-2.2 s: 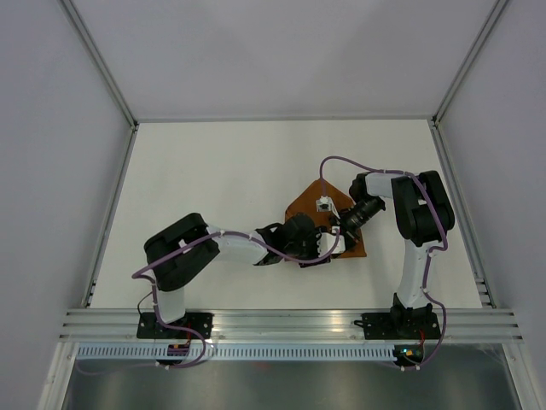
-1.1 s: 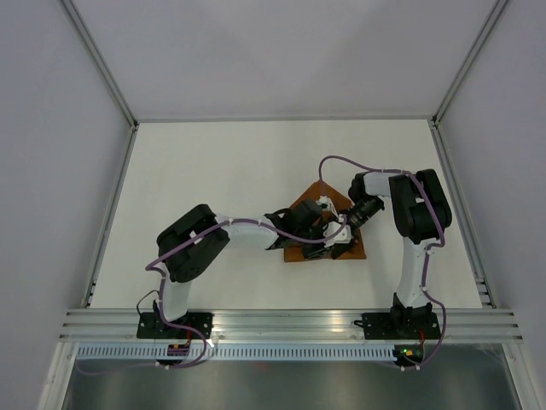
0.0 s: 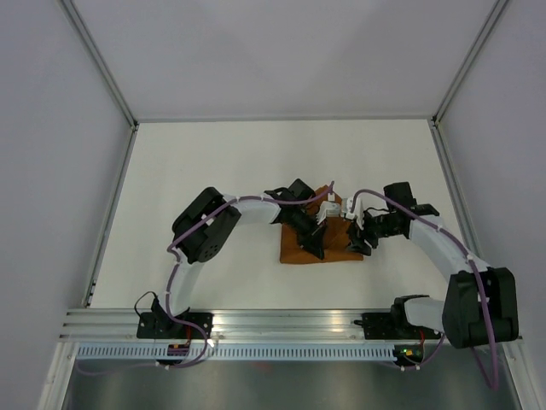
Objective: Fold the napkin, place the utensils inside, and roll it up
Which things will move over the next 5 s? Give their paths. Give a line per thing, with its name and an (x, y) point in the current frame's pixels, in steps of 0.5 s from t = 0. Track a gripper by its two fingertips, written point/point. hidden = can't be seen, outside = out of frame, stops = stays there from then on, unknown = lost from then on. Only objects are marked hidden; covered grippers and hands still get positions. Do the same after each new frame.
brown cloth napkin: (322, 231) (322, 231) (321, 230) (322, 227) (325, 223) (325, 223) (327, 224) (328, 225) (328, 225) (330, 225) (333, 226)
robot's left gripper: (323, 257)/(323, 258) (323, 257)/(323, 257) (323, 256)/(324, 256) (323, 246)/(325, 247) (316, 219)/(318, 220) (292, 208)/(296, 209) (311, 224)/(317, 235) (316, 244)/(318, 260) (319, 237)/(320, 253) (326, 246)/(326, 250) (328, 250)/(328, 250)
robot's right gripper: (344, 249)/(346, 232) (327, 259)/(327, 240) (328, 258)/(328, 252) (330, 251)/(330, 247) (331, 249)/(331, 246) (331, 249)/(330, 247) (332, 249)/(332, 248) (333, 249)/(333, 248) (333, 249)/(333, 248) (333, 249)/(333, 248) (335, 245)/(335, 240)

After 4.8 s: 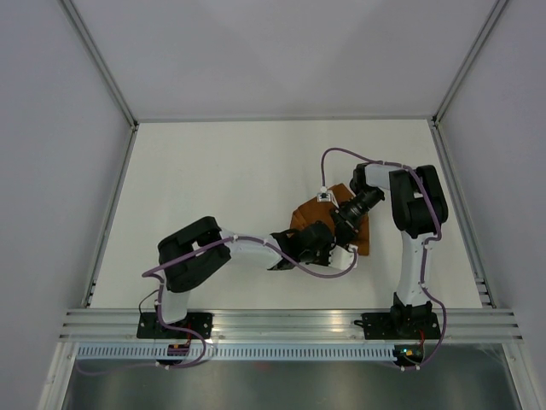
brown cloth napkin: (332, 225) (336, 226) (339, 229) (338, 229) (333, 229) (327, 230) (323, 230) (320, 230) (318, 229) (318, 226) (319, 224)
robot's left gripper: (327, 250)/(327, 250) (331, 252)/(331, 252) (336, 256)/(336, 256) (337, 255)/(337, 255) (334, 252)/(334, 252) (332, 251)/(332, 251) (328, 251)/(328, 251) (325, 250)/(325, 250) (322, 249)/(324, 249) (318, 239)/(321, 240) (299, 205)/(303, 205)
robot's right gripper: (334, 249)/(334, 247) (336, 228)/(338, 222) (357, 191)/(363, 185) (375, 198)/(383, 191) (368, 240)/(374, 226) (342, 254)/(344, 236) (335, 254)/(336, 237) (331, 254)/(331, 238) (330, 249)/(329, 242) stops

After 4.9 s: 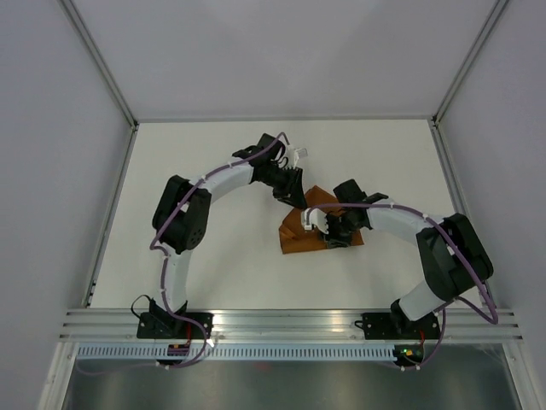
brown cloth napkin: (319, 224) (320, 224) (321, 225) (321, 228) (322, 230) (323, 231) (325, 231) (326, 232) (327, 235) (324, 237) (323, 237)
robot's left gripper: (304, 208)/(307, 209) (279, 195)/(284, 197) (293, 210)/(300, 219) (314, 237)/(317, 252) (322, 244)/(324, 260) (323, 245)/(324, 255) (324, 251)/(325, 253) (326, 251)/(326, 253) (326, 251)/(326, 251) (322, 252)/(322, 252) (321, 253)/(321, 253)
robot's right gripper: (328, 246)/(328, 242) (328, 245)/(328, 241) (327, 248)/(327, 246) (328, 251)/(328, 250) (329, 252)/(329, 250) (329, 253)/(329, 251) (330, 253)/(330, 252) (329, 232)/(331, 224) (344, 212)/(349, 202) (336, 249)/(339, 231) (329, 259)/(329, 241)

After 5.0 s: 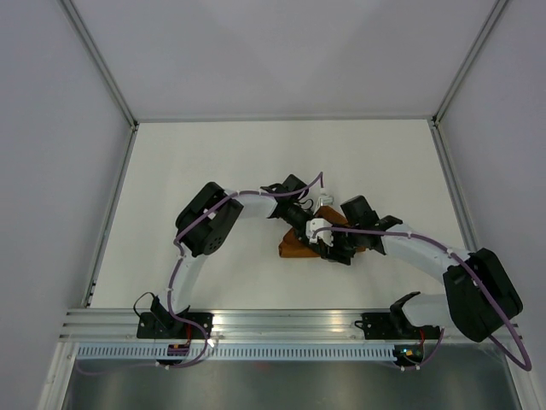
robot's left gripper: (321, 253)/(321, 253) (320, 253)/(320, 253) (315, 244)/(317, 244) (298, 206)/(300, 207) (272, 180)/(276, 183) (310, 218)/(314, 228) (317, 247)/(318, 261) (319, 243)/(321, 258) (322, 251)/(322, 254) (326, 248)/(327, 251) (330, 246)/(331, 248)
robot's right gripper: (329, 259)/(329, 241) (326, 254)/(326, 246) (323, 251)/(323, 245) (325, 249)/(325, 244) (325, 248)/(325, 244) (325, 254)/(325, 251) (325, 255)/(325, 252) (325, 255)/(325, 253) (325, 255)/(325, 252) (332, 233)/(335, 224) (367, 193)/(375, 184)

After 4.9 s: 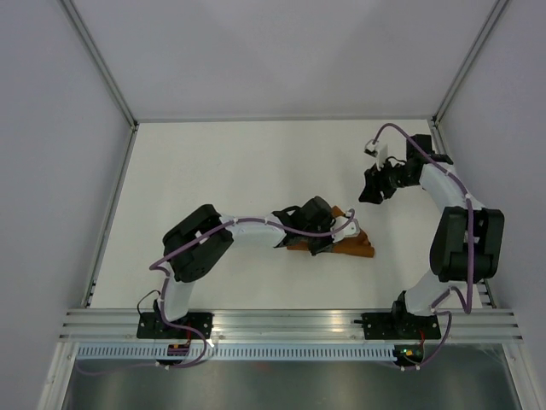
brown cloth napkin: (331, 237) (331, 234) (324, 237) (319, 240) (317, 241) (317, 238) stops
robot's left gripper: (330, 247)/(331, 250) (328, 241)/(329, 243) (321, 244)/(322, 245) (318, 249)/(319, 250) (316, 251)/(318, 251) (314, 243)/(317, 243) (304, 213)/(306, 214) (273, 204)/(278, 207) (293, 211)/(302, 223) (312, 236)/(314, 254) (316, 239)/(316, 247)
robot's right gripper: (359, 199)/(366, 191) (360, 212)/(370, 197) (335, 247)/(339, 228) (325, 254)/(327, 234) (324, 252)/(324, 244) (323, 249)/(323, 243) stops

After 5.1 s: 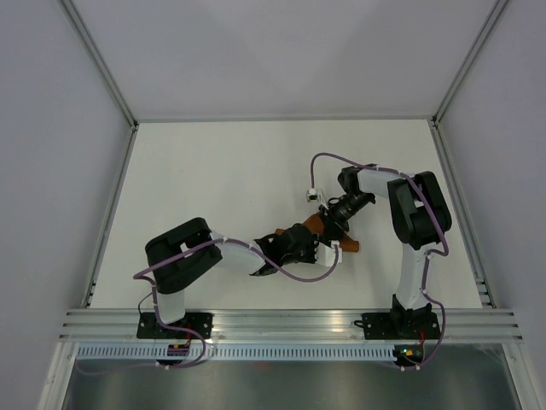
robot's left gripper: (316, 240)/(316, 247) (318, 245)/(318, 250) (322, 247)/(322, 250) (320, 247)/(320, 250) (321, 253)/(322, 254) (321, 254)/(321, 255) (318, 251)/(320, 254) (309, 234)/(311, 236) (286, 213)/(292, 219) (300, 219)/(309, 234) (316, 232)/(319, 249)
robot's right gripper: (323, 247)/(323, 244) (329, 246)/(329, 238) (344, 213)/(348, 204) (358, 219)/(366, 201) (331, 257)/(334, 237) (324, 257)/(326, 239) (324, 254)/(325, 248) stops

